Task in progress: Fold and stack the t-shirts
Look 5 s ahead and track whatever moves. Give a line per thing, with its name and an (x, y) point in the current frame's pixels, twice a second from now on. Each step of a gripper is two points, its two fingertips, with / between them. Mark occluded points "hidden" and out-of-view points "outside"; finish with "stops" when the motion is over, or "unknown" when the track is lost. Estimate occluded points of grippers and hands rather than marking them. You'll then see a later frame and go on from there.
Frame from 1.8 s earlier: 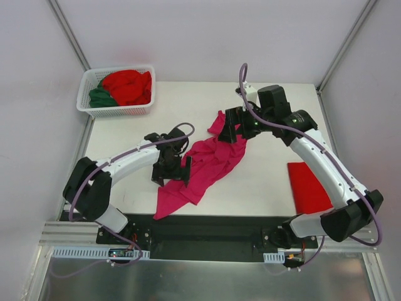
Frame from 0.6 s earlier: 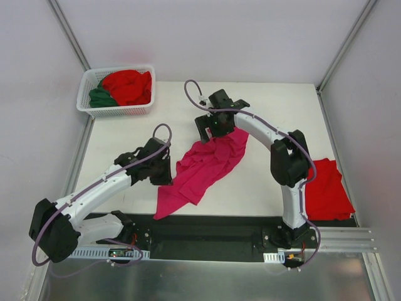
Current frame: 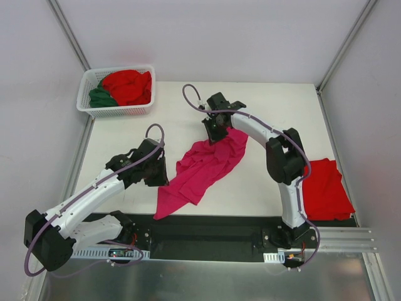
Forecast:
magenta t-shirt: (205, 165) (210, 164) (215, 163) (215, 163) (216, 162) (202, 156) (184, 148) stops
robot's left gripper: (165, 183)/(168, 183) (166, 182)/(169, 182) (171, 175)/(175, 175) (163, 186)/(183, 188) (180, 180)/(180, 180) (169, 93)/(171, 93) (147, 119)/(175, 120) (144, 138)/(167, 136) (158, 125)/(177, 121) (159, 129)/(175, 124) (161, 134)/(177, 129)
robot's right gripper: (211, 144)/(211, 144) (231, 101)/(231, 101) (251, 82)/(277, 79) (243, 136)/(265, 130) (244, 139)/(266, 133) (243, 143)/(264, 136) (240, 149)/(261, 143) (214, 131)/(234, 127) (214, 129)/(231, 127) (213, 135)/(228, 137) (211, 138)/(224, 140)

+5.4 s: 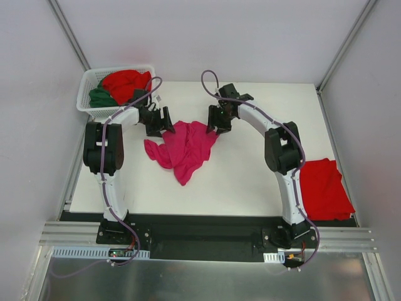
magenta t-shirt: (184, 148) (184, 148) (184, 148) (184, 148) (185, 144) (196, 106) (203, 102) (209, 116) (216, 138) (216, 157) (217, 165)
robot's left gripper: (162, 135)/(174, 131) (163, 136)/(174, 133) (164, 138)/(173, 135) (167, 136)/(172, 135) (168, 122)/(169, 122) (155, 99)/(155, 99) (140, 58)/(141, 58) (147, 94)/(148, 94) (156, 118)/(156, 118) (182, 75)/(182, 75) (176, 88)/(183, 83)
robot's right gripper: (207, 133)/(216, 134) (209, 137)/(224, 138) (214, 136)/(219, 136) (216, 134)/(216, 134) (218, 120)/(218, 120) (261, 60)/(261, 60) (290, 58)/(290, 58) (302, 65)/(302, 65) (305, 75)/(305, 75) (260, 74)/(260, 74) (281, 75)/(291, 74)

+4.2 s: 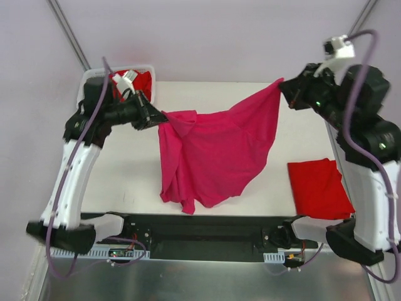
magenta t-shirt: (216, 152) (217, 161) (217, 169) (219, 171) (220, 172) (220, 172) (220, 172) (220, 172) (219, 171) (219, 168) (220, 166)
robot's left gripper: (168, 118)/(168, 117) (184, 55)/(185, 54) (166, 125)/(177, 117) (176, 98)/(187, 86) (174, 173)/(188, 160) (175, 157)/(189, 146) (177, 145)/(189, 137) (180, 153)/(193, 146) (182, 151)/(182, 151) (150, 117)/(164, 116) (162, 145)/(183, 142)
robot's right gripper: (280, 83)/(280, 83) (268, 62)/(268, 62) (276, 103)/(302, 100) (247, 112)/(269, 110) (232, 132)/(251, 132) (225, 137)/(242, 136) (229, 138)/(246, 135) (230, 144)/(247, 141) (230, 144)/(247, 142) (229, 147)/(246, 144) (229, 151)/(246, 149)

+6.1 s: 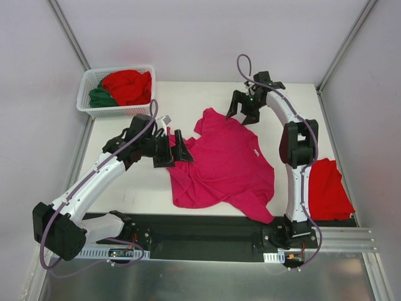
magenta t-shirt: (220, 166) (220, 166) (220, 166) (227, 159) (234, 152) (237, 149) stops
robot's left gripper: (176, 164)/(193, 159) (174, 166)/(192, 161) (173, 168)/(191, 163) (172, 170)/(190, 165) (178, 160)/(197, 153) (181, 165)/(200, 161) (181, 166)/(197, 165) (182, 168)/(189, 168) (180, 167)/(190, 169) (185, 165)/(196, 168) (184, 163)/(195, 165)
robot's right gripper: (227, 119)/(242, 124) (217, 130)/(232, 135) (216, 137)/(231, 141) (243, 121)/(258, 128) (224, 111)/(238, 116) (227, 140)/(242, 146) (229, 143)/(244, 148) (230, 146)/(245, 150) (229, 147)/(244, 151) stops

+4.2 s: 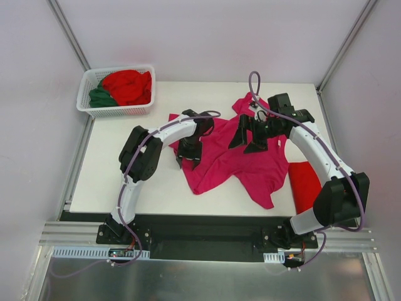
robot's left gripper: (181, 168)/(191, 170) (186, 164)/(196, 166) (188, 163)/(192, 164) (183, 164)/(193, 166) (187, 165)/(187, 165) (145, 192)/(168, 195) (163, 168)/(187, 170) (173, 179)/(193, 183) (186, 177)/(191, 178) (178, 181)/(182, 182) (149, 206)/(158, 207)
robot's right gripper: (229, 148)/(244, 152) (229, 148)/(243, 152) (227, 149)/(241, 153) (227, 149)/(241, 154) (226, 150)/(240, 154) (226, 151)/(240, 155) (225, 152)/(239, 156) stops

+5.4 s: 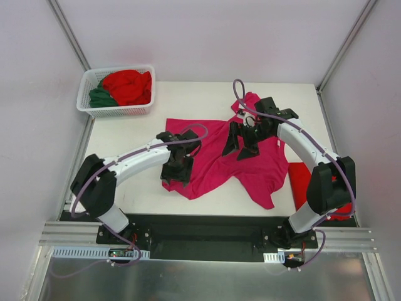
magenta t-shirt: (230, 151) (230, 151) (230, 151) (230, 151) (224, 155) (220, 157) (220, 157) (220, 157) (220, 157) (211, 155) (209, 155)
robot's left gripper: (170, 184)/(183, 187) (180, 177)/(196, 181) (183, 177)/(197, 181) (185, 182)/(186, 182) (155, 201)/(163, 202) (152, 178)/(176, 180) (183, 134)/(203, 135) (200, 130)/(218, 128) (204, 131)/(220, 125) (181, 125)/(196, 117) (196, 145)/(212, 136)
robot's right gripper: (222, 155)/(237, 159) (223, 156)/(237, 160) (229, 153)/(244, 156) (235, 148)/(250, 152) (235, 147)/(250, 152) (235, 146)/(250, 151) (242, 164)/(260, 167) (240, 180)/(257, 181) stops

